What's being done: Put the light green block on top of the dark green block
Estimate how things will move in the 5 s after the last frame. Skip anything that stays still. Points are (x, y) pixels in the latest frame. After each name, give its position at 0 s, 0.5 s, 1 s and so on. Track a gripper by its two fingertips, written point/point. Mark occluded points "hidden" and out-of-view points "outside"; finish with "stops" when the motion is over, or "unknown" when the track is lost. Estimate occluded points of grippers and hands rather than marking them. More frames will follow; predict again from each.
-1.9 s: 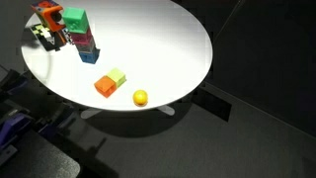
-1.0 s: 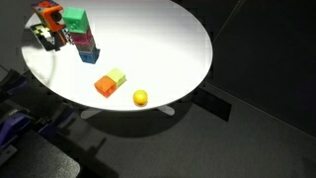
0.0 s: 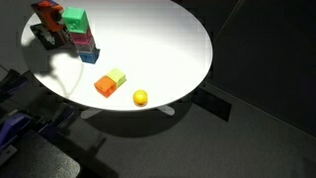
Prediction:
gripper: outside outside outside outside outside outside (93, 6)/outside (109, 26)/(91, 8) (117, 33)/(100, 17) (119, 39)/(104, 22) (118, 40)/(103, 23)

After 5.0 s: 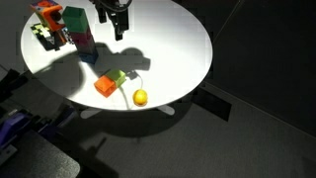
light green block: (117, 78) (117, 78) (117, 78) (117, 78) (117, 78) (116, 78) (115, 78) (116, 78) (118, 75) (118, 66) (114, 51)
gripper: (118, 40)/(103, 23) (121, 48)/(106, 32) (123, 63)/(108, 47) (123, 73)/(109, 59) (125, 77)/(110, 64) (125, 79)/(110, 67) (125, 81)/(110, 69) (124, 81)/(114, 73) (125, 77)/(116, 70) (125, 68)/(116, 60) (122, 53)/(111, 45)

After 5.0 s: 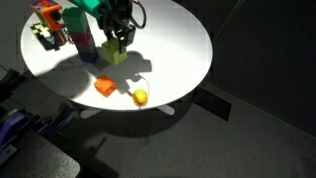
light green block: (114, 51) (107, 37) (105, 34) (103, 32) (102, 29) (97, 15) (90, 5) (84, 3) (78, 2) (73, 1) (71, 1)
gripper: (122, 53)/(111, 45) (116, 37)/(102, 31) (113, 31)/(98, 26) (113, 31)/(97, 26) (112, 30)/(97, 24) (108, 14)/(92, 9) outside outside outside outside outside

